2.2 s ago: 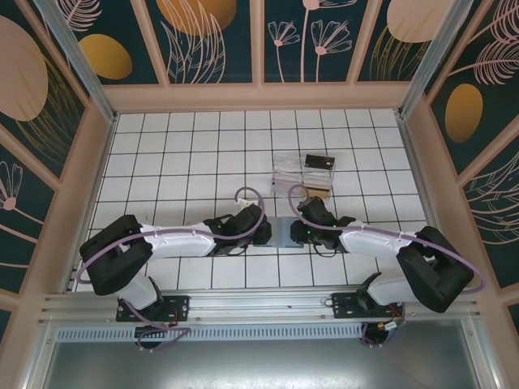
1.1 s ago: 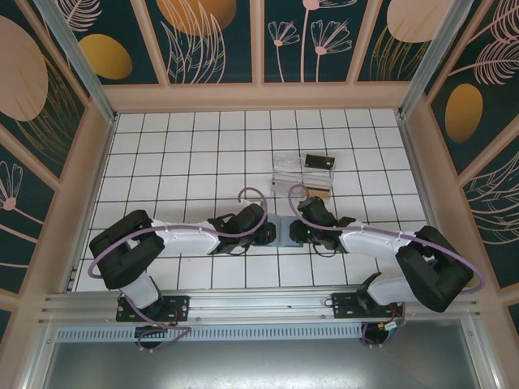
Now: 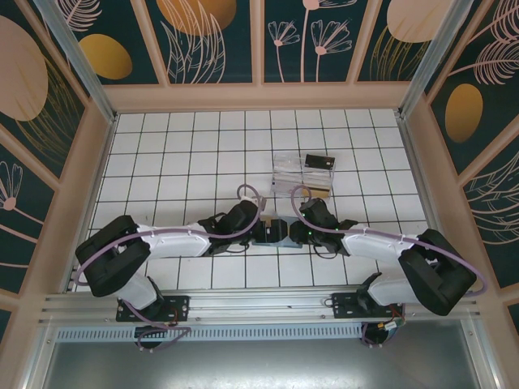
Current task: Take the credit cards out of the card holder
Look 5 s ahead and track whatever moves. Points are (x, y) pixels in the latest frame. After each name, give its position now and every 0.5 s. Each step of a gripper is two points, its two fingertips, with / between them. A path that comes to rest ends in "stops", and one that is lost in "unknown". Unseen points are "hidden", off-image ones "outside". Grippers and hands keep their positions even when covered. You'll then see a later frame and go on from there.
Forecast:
robot's left gripper: (261, 226)/(285, 225) (255, 221)/(272, 219) (255, 222)/(272, 221) (256, 224)/(272, 223) (260, 226)/(276, 225) (263, 226)/(280, 226) (278, 219)/(294, 220) (284, 224)/(299, 226) (281, 227)/(295, 228) (279, 228)/(292, 228) (255, 223)/(269, 222)
robot's right gripper: (293, 233)/(300, 233) (292, 219)/(299, 219) (302, 232)/(308, 233) (300, 233)/(304, 233) (300, 234)/(304, 234) (300, 234)/(304, 234) (301, 234)/(304, 234) (305, 234)/(309, 235) (295, 232)/(302, 233) (296, 235)/(304, 237) (286, 230)/(294, 231)

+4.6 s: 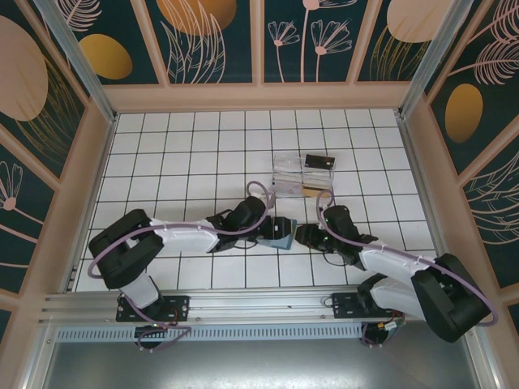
robot's left gripper: (277, 223)/(290, 223) (253, 224)/(266, 222) (246, 224)/(260, 223) (249, 226)/(263, 224) (254, 225)/(268, 224) (256, 223)/(279, 222) (256, 223)/(278, 222) (253, 225)/(273, 223) (251, 225)/(271, 223) (259, 226)/(268, 224) (257, 226)/(263, 225)
robot's right gripper: (296, 235)/(303, 237) (286, 229)/(292, 230) (290, 229)/(293, 230) (290, 229)/(293, 230) (290, 230)/(293, 230) (290, 230)/(293, 230) (292, 220)/(298, 221) (278, 224)/(281, 225) (273, 225)/(275, 226) stops

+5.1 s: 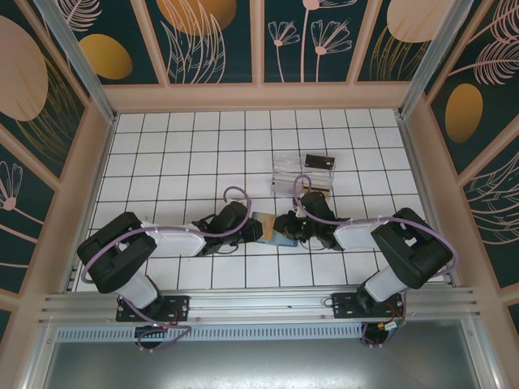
gold credit card: (266, 227) (267, 227) (269, 227) (271, 228) (275, 227) (272, 226) (271, 226) (272, 227) (280, 223) (292, 217) (298, 198)
robot's left gripper: (256, 227)/(261, 226) (257, 227)/(261, 226) (258, 226)/(261, 226) (258, 226)/(259, 226) (257, 225)/(263, 224) (262, 220)/(268, 220) (268, 215)/(272, 215) (264, 217)/(266, 217) (263, 217)/(265, 217) (263, 217)/(265, 217) (255, 201)/(277, 200)
robot's right gripper: (273, 228)/(275, 229) (274, 229)/(276, 230) (274, 230)/(275, 230) (279, 230)/(279, 230) (284, 231)/(284, 231) (279, 229)/(280, 229) (279, 229)/(280, 230) (281, 229)/(281, 229) (287, 230)/(288, 230) (302, 227)/(302, 227) (309, 196)/(310, 196)

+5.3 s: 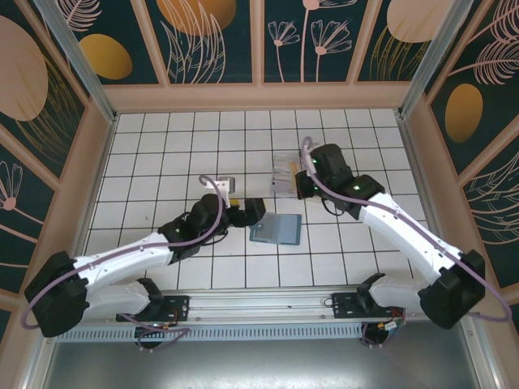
gold credit card: (295, 177) hidden hidden hidden hidden hidden hidden hidden (316, 190) stops
robot's left gripper: (237, 199)/(261, 198) (209, 204)/(231, 203) (201, 207)/(223, 205) (199, 208)/(221, 206) (198, 209)/(221, 206) (198, 209)/(221, 207) (198, 210)/(221, 208) (197, 210)/(221, 208) (211, 214)/(234, 212) (240, 225)/(253, 223) (249, 229)/(262, 228)
robot's right gripper: (300, 179)/(301, 179) (308, 194)/(308, 193) (321, 198)/(321, 197) (314, 196)/(314, 195) (314, 193)/(314, 193) (316, 200)/(318, 190) (320, 191)/(322, 180) (322, 183)/(327, 171) (307, 190)/(314, 187) (302, 229)/(311, 229) (296, 231)/(302, 231)

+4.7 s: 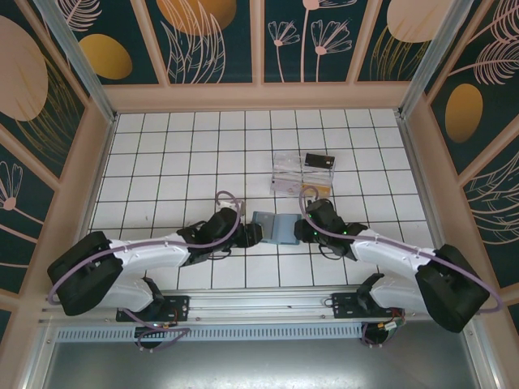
robot's left gripper: (247, 229)/(260, 228) (251, 229)/(263, 228) (253, 229)/(266, 228) (255, 229)/(268, 228) (260, 229)/(276, 228) (270, 226)/(285, 226) (278, 225)/(292, 226) (266, 223)/(280, 224) (280, 225)/(293, 226) (275, 220)/(287, 221) (255, 219)/(256, 219)
robot's right gripper: (298, 229)/(306, 229) (296, 232)/(301, 232) (296, 232)/(301, 232) (295, 231)/(300, 231) (294, 232)/(299, 232) (293, 231)/(298, 231) (293, 231)/(299, 231) (295, 218)/(303, 218) (297, 217)/(305, 217) (297, 219)/(305, 219) (276, 223)/(280, 224)

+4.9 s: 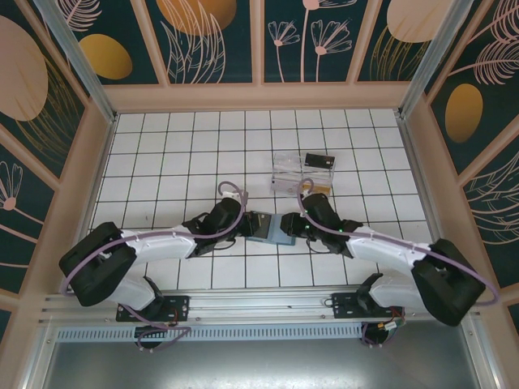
black credit card: (261, 226) (261, 226) (262, 226) (263, 226) (263, 226) (264, 225) (266, 226) (267, 226) (268, 226) (269, 226) (280, 213)
robot's left gripper: (256, 217)/(258, 216) (252, 223)/(253, 223) stops
robot's right gripper: (282, 223)/(286, 224) (270, 226)/(272, 227) (269, 229)/(272, 230) (269, 229)/(271, 230) (271, 229)/(274, 230) (271, 228)/(272, 229) (279, 230)/(279, 230) (274, 228)/(277, 229) (273, 228)/(276, 230) (274, 228)/(275, 228) (288, 230)/(289, 230)

